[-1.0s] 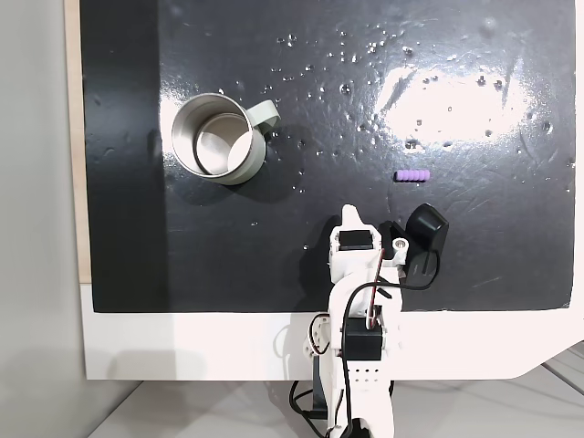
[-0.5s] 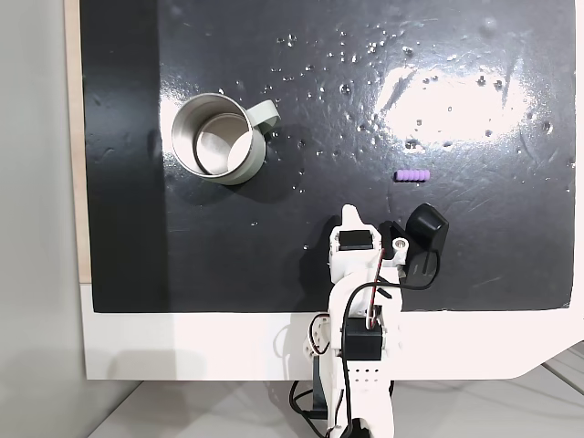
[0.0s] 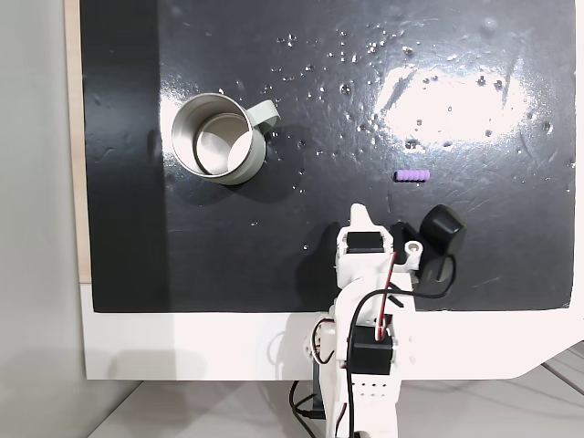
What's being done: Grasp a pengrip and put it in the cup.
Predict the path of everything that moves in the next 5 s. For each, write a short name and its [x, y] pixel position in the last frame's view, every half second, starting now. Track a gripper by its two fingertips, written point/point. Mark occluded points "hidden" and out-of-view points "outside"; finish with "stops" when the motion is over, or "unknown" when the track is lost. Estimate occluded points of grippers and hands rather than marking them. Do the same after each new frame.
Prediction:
purple pen grip: [412, 175] [412, 175] [412, 175] [412, 175] [412, 175] [412, 176] [411, 171] [389, 145] [333, 134] hidden hidden
gripper: [362, 209]/[362, 209] [410, 203]/[410, 203] [435, 186]/[438, 164] [421, 197]/[423, 174] [422, 190]/[424, 167] [420, 182]/[421, 160] [419, 178]/[419, 177] [404, 149]/[404, 148] [301, 144]/[301, 142] [226, 116]/[226, 114] [190, 134]/[188, 130]

